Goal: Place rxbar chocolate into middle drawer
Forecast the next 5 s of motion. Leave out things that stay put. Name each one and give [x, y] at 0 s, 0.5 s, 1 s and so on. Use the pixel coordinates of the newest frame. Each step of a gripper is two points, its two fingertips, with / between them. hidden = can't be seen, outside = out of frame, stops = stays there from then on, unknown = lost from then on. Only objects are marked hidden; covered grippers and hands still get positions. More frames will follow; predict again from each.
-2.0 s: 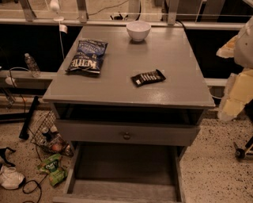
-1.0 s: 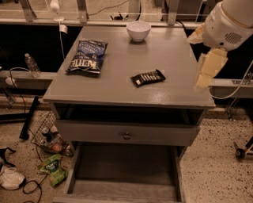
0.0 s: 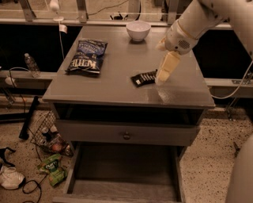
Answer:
black rxbar chocolate bar: [148, 78] [148, 78] [148, 78] [148, 78] [148, 79] [151, 78] [159, 74] [167, 74] [168, 95] [167, 113] [168, 115]
robot gripper with yellow fingers: [158, 83]/[157, 47] [157, 87]/[153, 54] [155, 90]/[150, 60] [153, 91]/[147, 65] [150, 87]/[146, 69] [150, 82]/[148, 71] [157, 78]/[155, 66] [166, 79]/[163, 65] [166, 101]/[164, 86] [164, 119]/[162, 104] [164, 121]/[162, 105]

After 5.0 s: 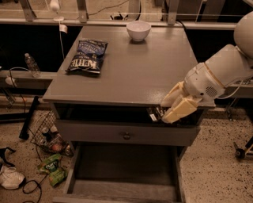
black rxbar chocolate bar: [168, 115] [166, 120] [156, 137] [148, 155] [138, 165] [125, 172] [117, 175] [114, 178] [112, 177] [107, 172] [103, 172]
robot gripper with yellow fingers: [164, 121]/[162, 105] [163, 125]/[161, 109] [154, 144]/[153, 127] [146, 160]/[145, 144] [135, 170]/[135, 154] [123, 177]/[123, 162] [114, 180]/[116, 166] [112, 183]/[113, 169] [109, 182]/[111, 168] [104, 177]/[106, 164] [100, 177]/[101, 164]

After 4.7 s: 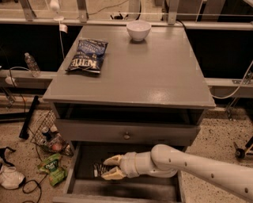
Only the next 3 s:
black rxbar chocolate bar: [105, 172] [102, 172] [100, 173] [98, 173] [97, 172] [96, 173] [94, 181]
robot gripper with yellow fingers: [102, 176]/[104, 163] [98, 177]/[100, 164] [96, 178]/[98, 165] [94, 178]/[97, 165] [93, 177]/[96, 164] [93, 179]/[97, 160] [92, 189]/[102, 153]

